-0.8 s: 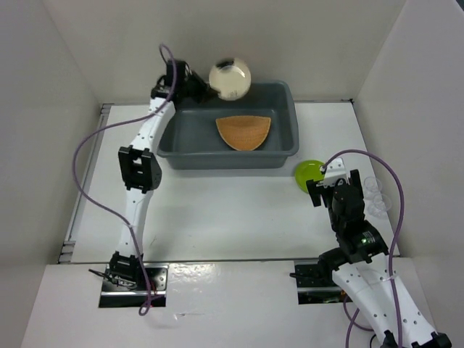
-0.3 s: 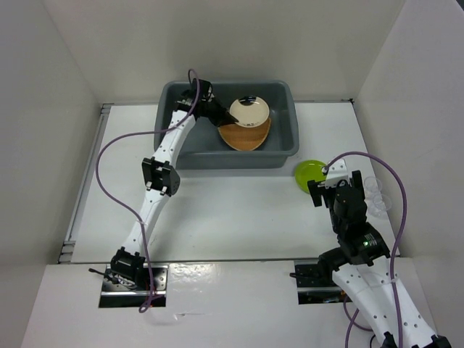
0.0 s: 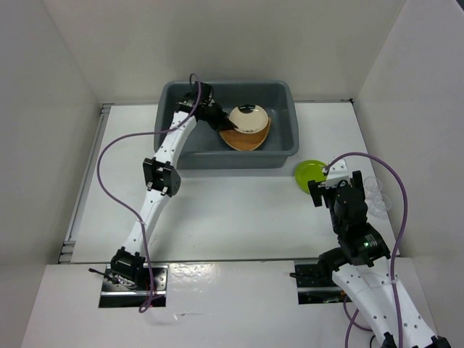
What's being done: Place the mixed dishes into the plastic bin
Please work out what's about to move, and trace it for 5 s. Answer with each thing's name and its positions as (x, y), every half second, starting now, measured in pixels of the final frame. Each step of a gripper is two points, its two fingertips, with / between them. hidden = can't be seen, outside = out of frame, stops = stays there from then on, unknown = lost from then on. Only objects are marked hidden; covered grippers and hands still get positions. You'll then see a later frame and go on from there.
cream plate with black patch: (249, 119) (244, 132) stops
green plate: (311, 176) (311, 176) (311, 176) (311, 176) (312, 176) (319, 171) (326, 167) hidden (304, 128) (261, 126) (240, 127)
robot's left gripper: (236, 128)/(236, 128) (230, 141)/(235, 136) (213, 117)/(227, 100) (172, 82)/(194, 69) (156, 114)/(181, 102) (132, 137)/(154, 122) (129, 138)/(150, 122) (131, 142)/(151, 126) (134, 145)/(153, 129) (135, 151)/(154, 135) (133, 163)/(153, 146)
robot's right gripper: (320, 185)/(348, 179) (320, 185)/(349, 179) (317, 186)/(344, 178) (317, 199)/(333, 180) (308, 198)/(319, 178) (310, 190)/(317, 177) (316, 182)/(316, 182) (321, 177)/(321, 177) (305, 143)/(305, 143) (251, 139)/(251, 139) (230, 120)/(230, 120)

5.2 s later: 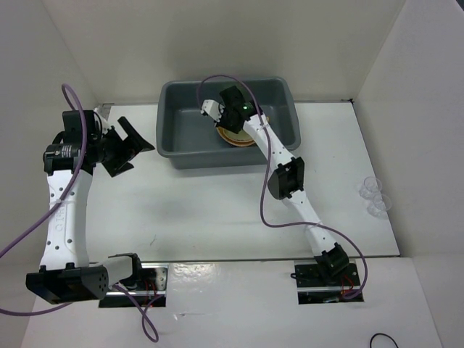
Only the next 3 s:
robot's left gripper: (133, 164)/(153, 147) (134, 165)/(153, 147) (134, 167)/(153, 149) (135, 170)/(154, 152) (131, 166)/(151, 150) (140, 170)/(159, 155) (149, 171)/(167, 156)
robot's right gripper: (232, 128)/(232, 128) (238, 131)/(238, 131) (236, 133)/(236, 132) (226, 141)/(230, 129) (261, 103)/(280, 88) (339, 162)/(362, 157) (353, 174)/(374, 171)

